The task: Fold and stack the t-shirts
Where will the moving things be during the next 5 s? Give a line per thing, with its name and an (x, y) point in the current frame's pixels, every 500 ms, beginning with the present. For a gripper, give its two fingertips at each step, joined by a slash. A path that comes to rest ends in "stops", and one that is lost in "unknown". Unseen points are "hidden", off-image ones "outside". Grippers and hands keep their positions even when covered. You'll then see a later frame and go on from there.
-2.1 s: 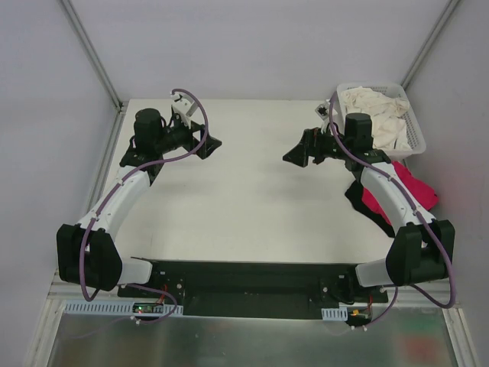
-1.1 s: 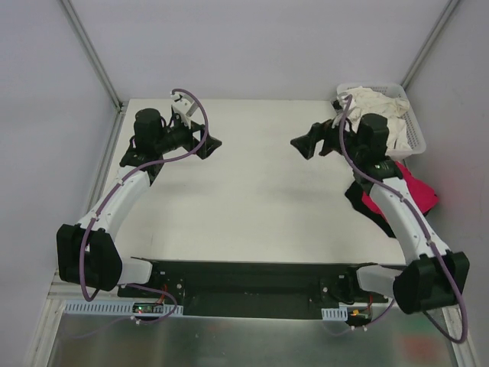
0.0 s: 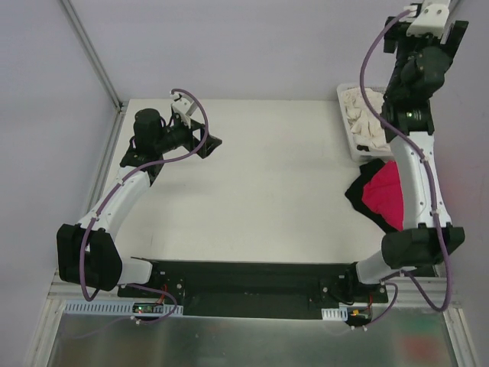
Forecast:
cream t-shirt: (376, 119) (376, 119) (376, 119) (376, 119) (376, 119) (376, 119) (375, 118) (374, 118) (373, 116) (365, 116) (344, 138)
robot's left gripper: (203, 125)/(222, 139) (204, 125)/(222, 139) (204, 125)/(223, 140) (205, 126)/(223, 141) (205, 126)/(223, 141) (206, 127)/(223, 141) (210, 129)/(226, 143) (211, 130)/(227, 144) (212, 131)/(228, 144) (217, 136)/(231, 147) (224, 134)/(237, 140)
robot's right gripper: (408, 22)/(451, 24) (394, 86)/(422, 90) (368, 130)/(391, 139) (351, 124)/(372, 134) (350, 128)/(367, 141) (366, 123)/(382, 137) (356, 131)/(370, 141) (360, 123)/(360, 123) (365, 119)/(365, 119) (383, 67)/(383, 67) (342, 119)/(342, 119)

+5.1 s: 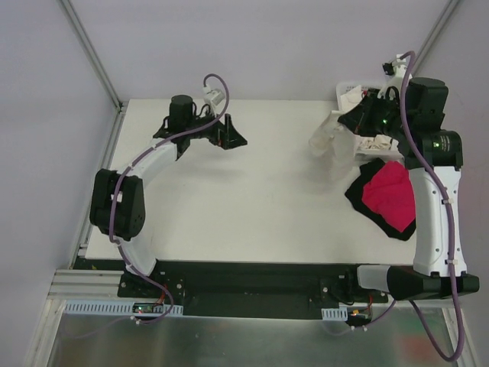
cream t-shirt: (338, 144) (337, 145) (336, 147) (336, 149) (325, 151) (305, 154) (287, 161) (270, 172) (261, 185) (242, 201) (209, 210)
robot's left gripper: (236, 134)/(248, 141) (288, 154)/(294, 166) (318, 146)/(320, 163) (322, 157)/(323, 159) (312, 146)/(313, 146) (279, 121)/(279, 122) (236, 112)/(237, 112) (218, 118)/(219, 119) (223, 131)/(224, 131) (178, 140)/(179, 140) (192, 133)/(195, 135)
robot's right gripper: (341, 119)/(341, 119) (332, 126)/(332, 126) (328, 130)/(328, 130) (330, 132)/(330, 132) (331, 135)/(331, 135) (334, 139)/(334, 139) (315, 133)/(315, 133) (318, 133)/(318, 133) (330, 141)/(330, 141) (371, 154)/(371, 154) (338, 151)/(365, 148)

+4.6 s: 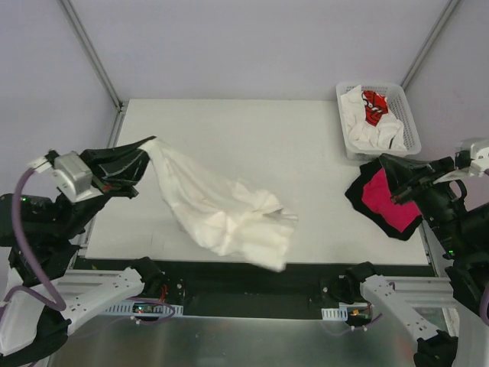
cream t-shirt: (223, 208) (205, 211) (203, 211) (206, 208) (211, 200) stops
robot's left gripper: (161, 136)/(161, 137) (199, 131)/(201, 133) (227, 133)/(228, 133) (234, 125)/(235, 125) (210, 103)/(233, 111) (192, 109)/(218, 113) (189, 147)/(215, 151) (179, 183)/(205, 185) (182, 194)/(207, 193) (185, 192)/(211, 191) (186, 190)/(212, 190)
robot's right gripper: (379, 153)/(379, 153) (330, 150)/(356, 147) (310, 159)/(332, 156) (315, 164)/(336, 160) (312, 170)/(331, 166) (304, 175)/(322, 172) (306, 176)/(325, 172) (307, 179)/(325, 174) (314, 180)/(330, 175) (318, 178)/(322, 177) (318, 177)/(321, 176)

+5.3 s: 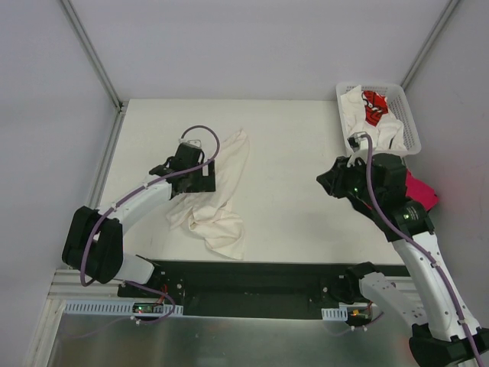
robot's left gripper: (188, 187)/(213, 187) (192, 189)/(213, 188) (186, 192)/(209, 190) (183, 187)/(204, 179) (185, 149)/(203, 144) (180, 135)/(190, 128) (180, 125)/(187, 123) (175, 150)/(193, 142) (185, 184)/(198, 178) (188, 200)/(190, 200) (190, 195)/(191, 195)
robot's right gripper: (318, 177)/(321, 177) (319, 177)/(322, 177) (320, 177)/(323, 177) (322, 177)/(323, 177) (320, 177)/(333, 174) stops

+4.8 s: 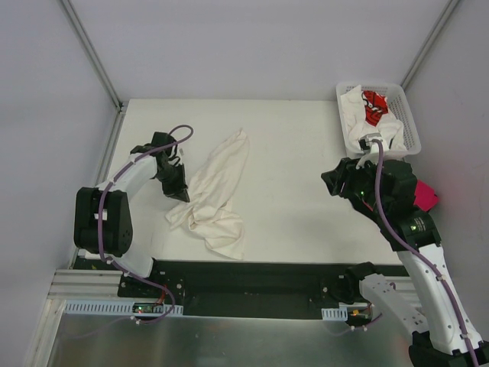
cream t-shirt: (214, 198) (214, 195) (212, 187) (210, 181) (208, 178) (206, 177) (206, 177) (206, 177) (205, 176) stops
robot's left gripper: (190, 200)/(190, 199) (194, 175)/(195, 175) (190, 139)/(191, 138) (182, 117)/(183, 117) (179, 111)/(179, 111) (177, 111)/(177, 110) stops
robot's right gripper: (323, 174)/(335, 172) (314, 181)/(326, 179) (310, 203)/(321, 201) (286, 217)/(297, 216) (249, 226)/(259, 222) (232, 248)/(242, 243) (226, 251)/(235, 246) (225, 251)/(233, 246) (225, 249)/(231, 246) (226, 247)/(226, 247) (225, 227)/(225, 227)

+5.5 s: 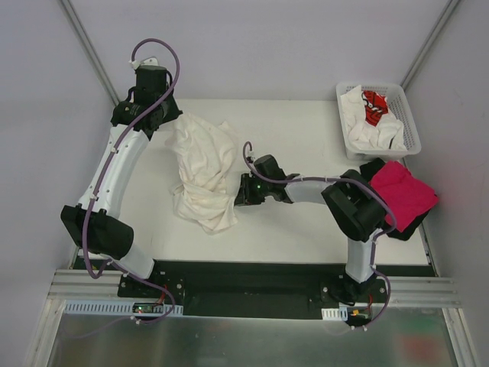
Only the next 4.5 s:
robot's right gripper: (235, 204)/(238, 205) (238, 219)/(244, 218) (231, 231)/(237, 230) (237, 240)/(243, 239) (228, 236)/(235, 235) (223, 233)/(228, 232) (219, 228)/(227, 227) (226, 220)/(232, 219) (228, 227)/(235, 224) (228, 232)/(236, 229)

